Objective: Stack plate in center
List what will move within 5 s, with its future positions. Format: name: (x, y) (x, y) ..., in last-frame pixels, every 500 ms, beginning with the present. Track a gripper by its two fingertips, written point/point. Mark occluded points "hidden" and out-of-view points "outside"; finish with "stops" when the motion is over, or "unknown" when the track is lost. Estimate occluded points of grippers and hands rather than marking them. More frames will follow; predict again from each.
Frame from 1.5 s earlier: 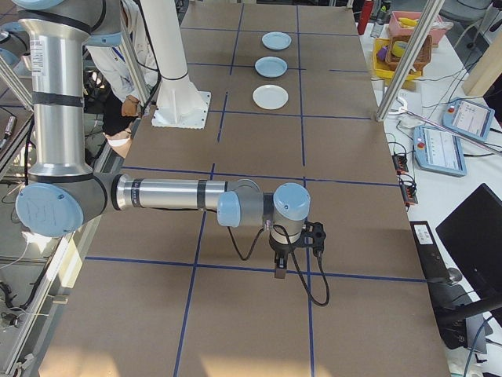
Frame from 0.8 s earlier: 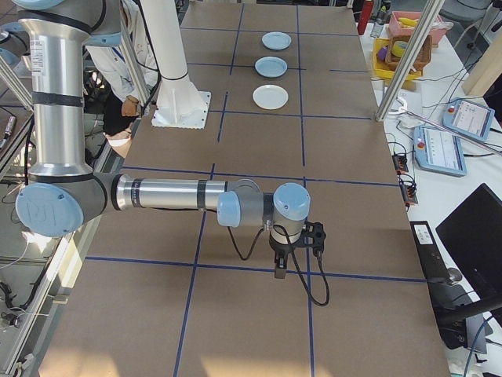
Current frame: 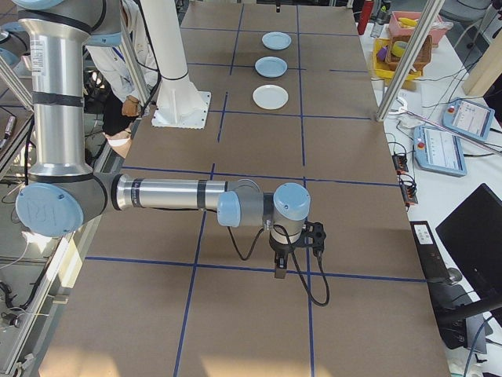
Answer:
light blue plate: (276, 41) (276, 41) (276, 41) (276, 41) (275, 41) (271, 42) (273, 47) (276, 52) (275, 58) (273, 64) (272, 65)
left gripper: (278, 13)/(278, 10) (276, 23)/(276, 20) (275, 33)/(275, 30) (275, 35)/(275, 32) (275, 35)/(275, 33) (271, 35)/(271, 34) (272, 40)/(272, 38) (273, 45)/(273, 43) (272, 50)/(272, 49) (270, 57)/(270, 55) (269, 65)/(266, 62)

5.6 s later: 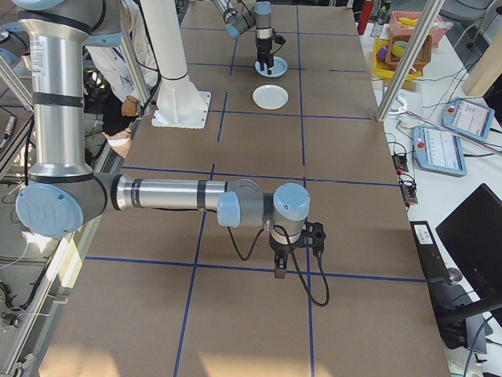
white plate: (270, 97) (271, 97) (272, 98) (274, 93) (275, 86) (273, 70) (272, 59) (272, 61) (272, 62) stops
left gripper: (269, 74)/(262, 71) (268, 82)/(264, 79) (268, 88)/(267, 87) (268, 83)/(267, 82) (268, 76)/(268, 75) (269, 61)/(268, 60) (269, 51)/(269, 49) (270, 52)/(270, 51) (272, 43)/(272, 41) (275, 29)/(275, 27) (278, 14)/(277, 12)

